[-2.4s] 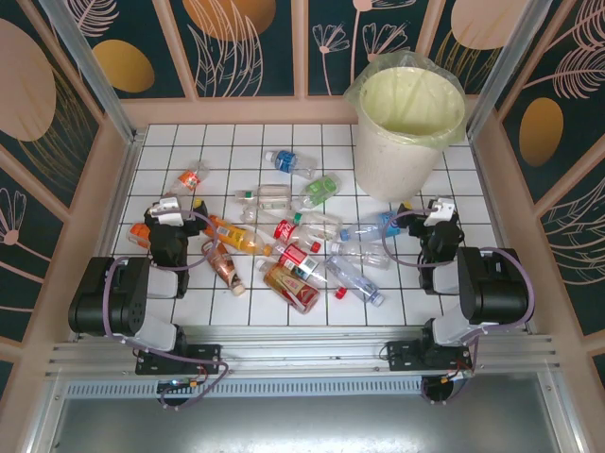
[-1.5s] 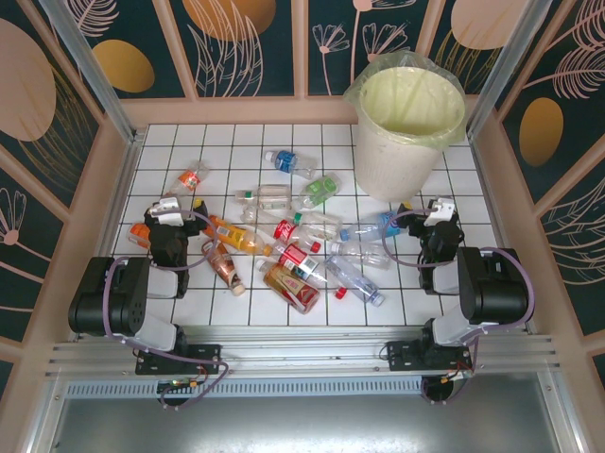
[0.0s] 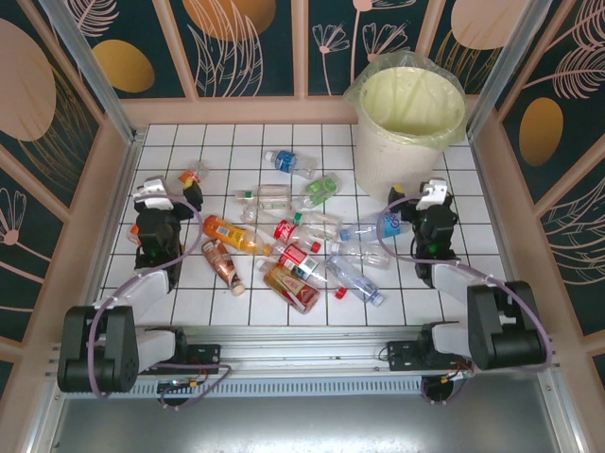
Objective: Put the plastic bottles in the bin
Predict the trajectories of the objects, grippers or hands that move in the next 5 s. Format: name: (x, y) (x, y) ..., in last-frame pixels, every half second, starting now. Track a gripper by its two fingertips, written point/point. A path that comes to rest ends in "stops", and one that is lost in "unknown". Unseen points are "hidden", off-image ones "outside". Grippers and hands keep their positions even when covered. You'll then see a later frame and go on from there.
large clear bottle with red and white label: (306, 268) (306, 268) (306, 268) (306, 268) (306, 268) (305, 267) (301, 265) (295, 260) (291, 257) stops
orange juice bottle: (235, 236) (235, 236) (235, 236) (235, 236) (235, 236) (233, 235) (232, 233) (230, 226) (227, 223) stops
red and gold tea bottle: (289, 287) (289, 287) (289, 287) (289, 287) (289, 287) (286, 285) (273, 281) (267, 278) stops
robot's left gripper: (154, 188)/(188, 181) (186, 174)/(210, 163) (205, 160)/(229, 158) (207, 170)/(231, 172) (208, 171)/(231, 173) stops
robot's right gripper: (400, 186)/(434, 189) (355, 196)/(389, 197) (326, 209)/(356, 203) (318, 258)/(336, 249) (318, 279)/(332, 270) (312, 282)/(328, 272) (297, 276)/(316, 264) (290, 270)/(309, 257) (284, 267)/(303, 252) stops

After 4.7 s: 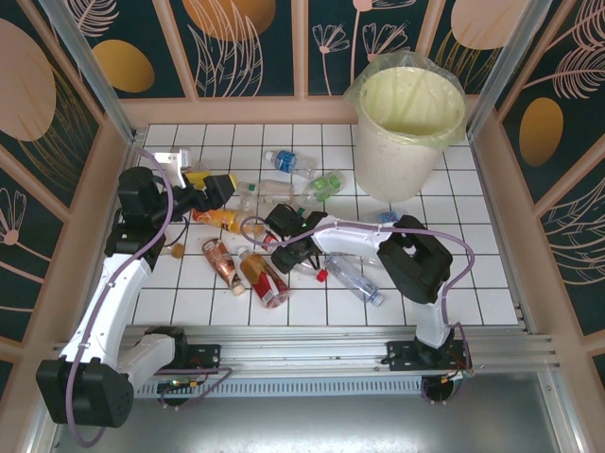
large clear bottle with red and white label: (289, 254) (289, 254) (295, 230) (308, 201) (329, 166) (363, 116) (399, 73) (412, 66) (414, 81) (411, 92) (408, 99)
robot's left gripper: (211, 174)/(234, 176) (212, 173)/(234, 175) (221, 155)/(239, 162) (236, 146)/(252, 154) (263, 135)/(278, 144) (271, 148)/(286, 158) (274, 149)/(288, 160) (274, 150)/(289, 161) (278, 154)/(293, 164) (282, 159)/(298, 169) (283, 161)/(299, 170)
robot's right gripper: (284, 262)/(300, 248) (284, 262)/(299, 248) (281, 243)/(298, 231) (296, 210)/(315, 200) (313, 183)/(334, 176) (350, 118)/(374, 116) (384, 78)/(408, 79) (401, 66)/(424, 69) (403, 86)/(425, 90) (399, 100)/(420, 104) (396, 110)/(415, 114)

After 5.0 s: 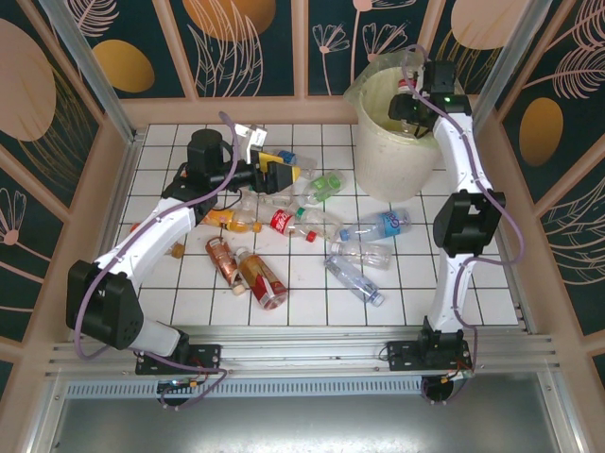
large clear bottle with red and white label: (408, 99) (406, 108) hidden hidden hidden hidden hidden (411, 159) hidden hidden hidden
white bin with yellow-green liner: (405, 128) (405, 128) (405, 129) (405, 129) (405, 131) (407, 135) (409, 140) stops
robot's left gripper: (283, 161)/(299, 170) (283, 162)/(299, 171) (285, 162)/(300, 171) (285, 164)/(301, 172) (286, 164)/(301, 173) (288, 165)/(303, 175) (289, 166)/(304, 175) (291, 167)/(306, 177) (290, 169)/(306, 179) (277, 162)/(297, 177) (254, 187)/(274, 208)
robot's right gripper: (396, 110)/(416, 114) (392, 120)/(411, 124) (391, 123)/(410, 128) (389, 122)/(410, 128) (389, 118)/(412, 124) (394, 125)/(417, 131) (398, 140)/(422, 147) (405, 133)/(430, 140) (408, 114)/(434, 121) (359, 136)/(387, 133) (322, 191)/(345, 180)

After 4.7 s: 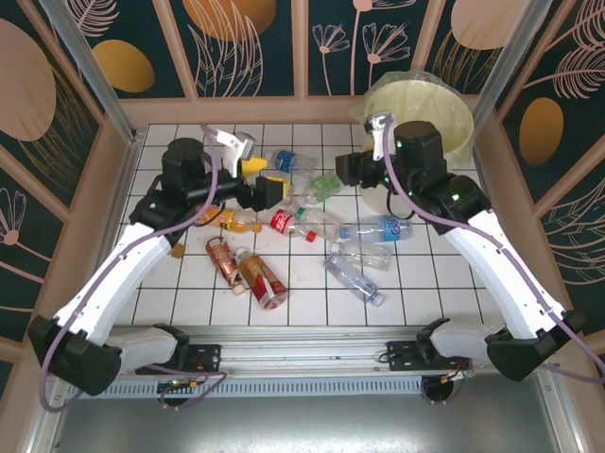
clear bottle with green neck band: (317, 221) (317, 221) (317, 221) (317, 221) (317, 221) (316, 220) (314, 218) (310, 218) (308, 220) (308, 220) (309, 210)
Coca-Cola bottle with red cap: (281, 221) (281, 221) (281, 221) (281, 221) (281, 221) (280, 220) (277, 219) (272, 218) (268, 218) stops
robot's left gripper: (267, 163)/(288, 182) (255, 210)/(274, 227) (252, 219)/(272, 233) stops
robot's right gripper: (340, 159)/(366, 150) (317, 209)/(337, 198) (320, 227)/(341, 216) (323, 227)/(344, 217) (325, 231)/(345, 220) (321, 233)/(341, 220) (316, 231)/(336, 218) (312, 232)/(329, 220) (307, 231)/(325, 217) stops

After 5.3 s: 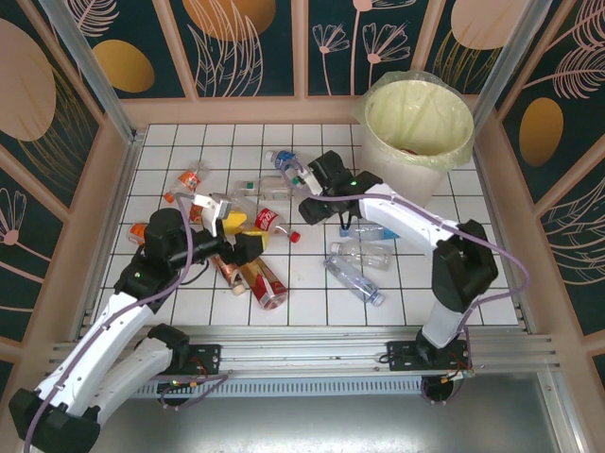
clear bottle with green neck band: (310, 195) (309, 169) (332, 125) (383, 94) (411, 100) (410, 118) (411, 125) (410, 134) (408, 148) (406, 158) hidden
robot's left gripper: (247, 217)/(267, 234) (239, 213)/(259, 235) (233, 211)/(254, 232) (221, 207)/(245, 228) (227, 209)/(250, 231) (240, 214)/(260, 235) (249, 220)/(266, 240) (253, 224)/(270, 243) (253, 224)/(270, 243) (252, 225)/(269, 243) (249, 221)/(267, 240)
robot's right gripper: (308, 212)/(324, 201) (306, 189)/(324, 178) (325, 143)/(346, 134) (376, 109)/(400, 106) (406, 111)/(429, 112) (404, 133)/(426, 134) (403, 135)/(424, 139) (399, 145)/(420, 149) (396, 153)/(418, 157) (397, 137)/(421, 142) (385, 115)/(412, 118)

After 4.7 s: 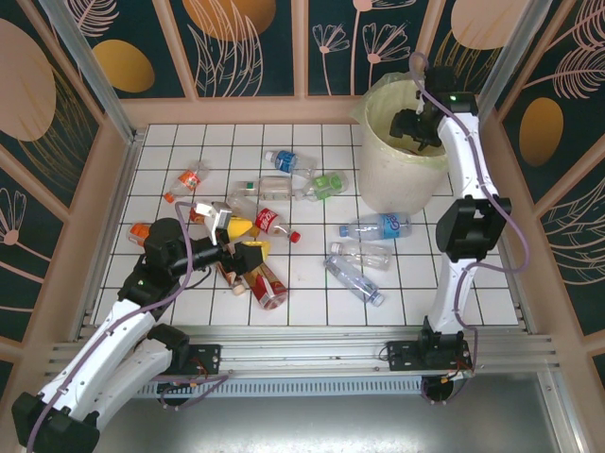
robot's left gripper: (252, 224)/(269, 243) (238, 216)/(260, 233) (213, 209)/(243, 219) (211, 227)/(236, 229) (211, 239)/(237, 239) (212, 241)/(238, 241) (212, 242)/(238, 241) (214, 243)/(239, 242) (215, 243)/(241, 243) (216, 242)/(241, 242) (227, 231)/(251, 232)
robot's right gripper: (397, 133)/(422, 138) (360, 114)/(389, 112) (303, 155)/(329, 143) (283, 196)/(305, 182) (273, 219)/(292, 205) (266, 226)/(284, 212) (262, 229)/(281, 213) (263, 230)/(281, 215) (263, 230)/(279, 216) (264, 230)/(278, 218) (271, 223)/(285, 211)

